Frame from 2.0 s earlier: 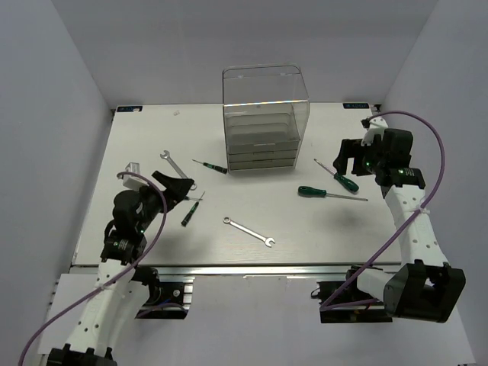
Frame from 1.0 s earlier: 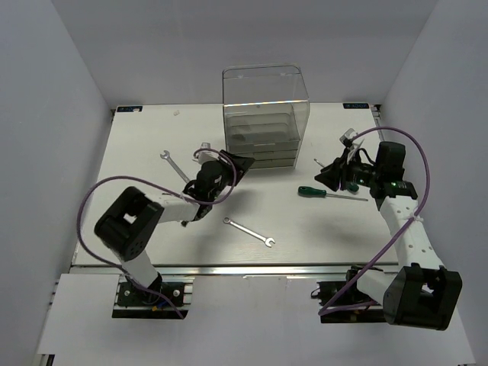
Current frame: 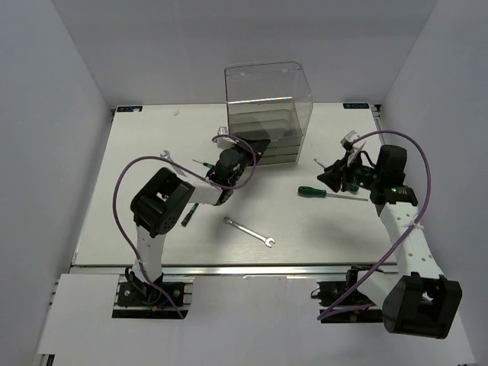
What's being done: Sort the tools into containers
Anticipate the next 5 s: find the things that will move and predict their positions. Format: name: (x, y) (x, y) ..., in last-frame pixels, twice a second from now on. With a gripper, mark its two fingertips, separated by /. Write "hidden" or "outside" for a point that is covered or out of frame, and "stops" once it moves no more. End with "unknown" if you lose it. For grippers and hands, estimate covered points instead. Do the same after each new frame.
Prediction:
clear drawer organizer with lid: (268, 112) (266, 113) (266, 111) (267, 109) (267, 108) (267, 108) (266, 107) (266, 105) (267, 102) stops
long green-handled screwdriver: (329, 194) (329, 194) (329, 194) (329, 194) (330, 194) (324, 192) (291, 175) (279, 166) hidden hidden hidden
robot's left gripper: (267, 141)/(267, 140) (264, 141)/(265, 140) (264, 133)/(265, 132) (266, 127)/(267, 126) (266, 123)/(267, 123) (267, 117)/(268, 117) (267, 107)/(268, 107) (267, 101)/(268, 101) (266, 96)/(267, 95) (265, 93)/(265, 92) (262, 90)/(263, 90)
robot's right gripper: (318, 176)/(324, 169) (319, 180)/(326, 174) (317, 199)/(329, 183) (318, 204)/(322, 184) (313, 195)/(315, 181) (314, 197)/(314, 191) (278, 177)/(277, 171) (255, 164)/(254, 157) (248, 148)/(247, 142) (243, 139)/(243, 133) (241, 130)/(240, 124)

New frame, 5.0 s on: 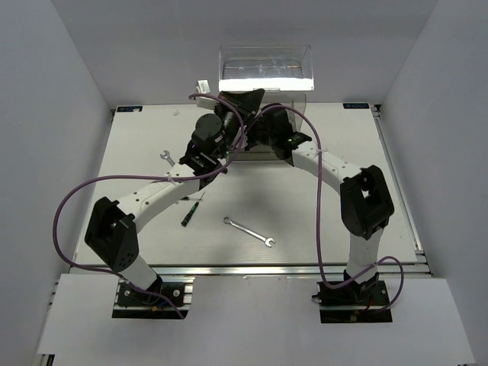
clear drawer organizer with lid: (265, 101) (265, 101) (264, 105) (263, 108) (263, 108) (263, 108) (263, 108) (263, 108) (263, 108) (260, 111) (261, 113)
robot's left gripper: (262, 90)/(263, 90) (261, 89)/(262, 89) (262, 90)/(263, 89) (263, 93)/(263, 92) (243, 117)/(244, 116) (249, 158)/(257, 151) (265, 149)/(273, 140) (258, 139)/(262, 131) (258, 133)/(258, 133) (257, 137)/(257, 136) (257, 140)/(257, 140)
robot's right gripper: (241, 130)/(240, 124) (243, 128)/(243, 122) (248, 129)/(249, 118) (258, 139)/(258, 132) (272, 131)/(273, 128) (315, 173)/(332, 158) (340, 181)/(358, 174) (344, 181)/(362, 175) (343, 185)/(360, 178) (346, 187)/(365, 177) (346, 183)/(364, 172)

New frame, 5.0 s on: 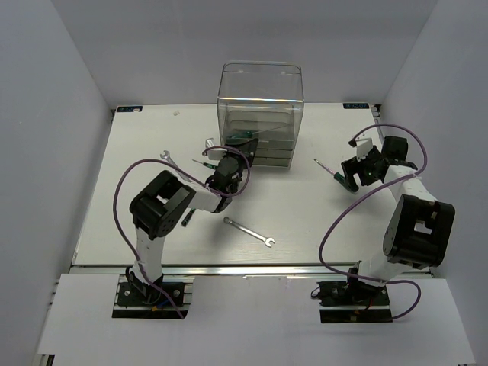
clear drawer organizer with lid: (261, 113) (263, 113) (266, 110) (268, 106) (269, 104) (269, 103) (270, 101) (270, 100) (270, 99) (269, 97) (267, 95)
long green-handled screwdriver: (255, 133) (257, 133) (260, 130) (262, 125) (263, 123) (263, 123) (263, 122) (263, 122) (263, 122) (262, 122) hidden
shorter green-handled screwdriver: (339, 177) (339, 177) (339, 177) (339, 177) (339, 177) (339, 184) (322, 175) (299, 160) (284, 150) hidden hidden
robot's left gripper: (257, 140)/(257, 140) (259, 141)/(259, 140) (261, 136)/(261, 135) (263, 128)/(263, 128) (265, 123)/(265, 123) (266, 119)/(266, 118) (267, 109)/(267, 109) (266, 101)/(266, 101) (267, 93)/(267, 93) (266, 89)/(266, 89) (261, 85)/(261, 85)
robot's right gripper: (346, 183)/(364, 172) (345, 183)/(363, 173) (345, 184)/(363, 173) (340, 182)/(357, 170) (338, 183)/(347, 176) (340, 188)/(343, 185) (326, 180)/(328, 175) (298, 161)/(299, 155) (283, 139)/(284, 133) (270, 129)/(271, 123) (265, 117)/(267, 111)

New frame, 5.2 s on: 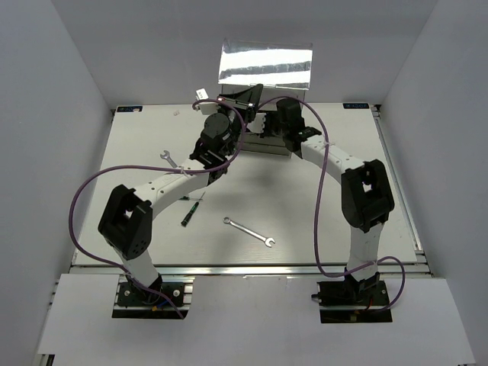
robot's left gripper: (261, 85)/(261, 85) (261, 85)/(261, 85) (260, 88)/(260, 88) (256, 128)/(256, 126) (262, 143)/(265, 138) (260, 138)/(263, 134) (262, 133)/(262, 133) (262, 149)/(262, 149) (254, 163)/(260, 153) (214, 178)/(225, 168) (170, 207)/(181, 194)
robot's right gripper: (267, 122)/(269, 114) (268, 122)/(270, 113) (273, 155)/(273, 154) (293, 182)/(296, 174) (311, 178)/(316, 174) (314, 177)/(318, 174) (314, 178)/(318, 174) (313, 180)/(318, 175) (294, 203)/(303, 186) (263, 229)/(270, 209) (245, 235)/(252, 224)

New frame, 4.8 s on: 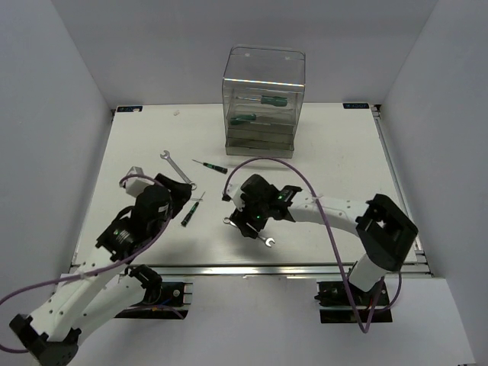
larger silver wrench: (249, 232) (249, 232) (249, 232) (249, 228) (252, 198) (257, 151) (259, 139) (261, 144) stops
robot's left gripper: (178, 198)/(190, 185) (167, 214)/(179, 200) (163, 216)/(174, 202) (162, 216)/(173, 202) (163, 216)/(174, 202) (169, 211)/(181, 197) (173, 206)/(185, 193) (182, 193)/(189, 186) (174, 175)/(184, 168) (177, 177)/(188, 172) (178, 178)/(184, 174)
robot's right gripper: (243, 234)/(250, 221) (246, 237)/(253, 227) (246, 233)/(248, 231) (251, 229)/(251, 228) (250, 210)/(250, 209) (257, 136)/(257, 135) (259, 138)/(259, 137) (262, 135)/(262, 134) (272, 163)/(274, 157) (274, 180)/(277, 174) (278, 179)/(281, 173)

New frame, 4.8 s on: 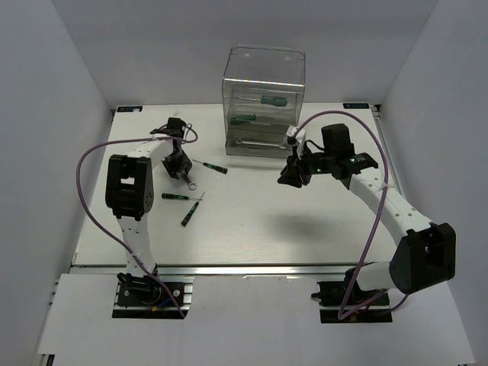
smaller silver wrench: (178, 170) (177, 171) (176, 171) (181, 162) (214, 161) (244, 148) (258, 141) (267, 143) (265, 142) (264, 142) hidden
robot's left gripper: (177, 178)/(185, 174) (178, 178)/(182, 175) (180, 177)/(180, 177) (186, 166)/(187, 165) (220, 164)/(220, 164) (252, 144)/(253, 144) (264, 141)/(264, 140) (266, 139)/(268, 130) (262, 133)/(262, 133) (198, 182)/(212, 171) (193, 203)/(207, 192)
robot's right gripper: (277, 180)/(280, 174) (279, 180)/(282, 174) (280, 181)/(283, 175) (280, 181)/(282, 175) (290, 174)/(293, 168) (306, 170)/(311, 164) (312, 168)/(317, 163) (312, 170)/(317, 165) (295, 181)/(295, 181) (271, 163)/(271, 163) (272, 147)/(272, 147)

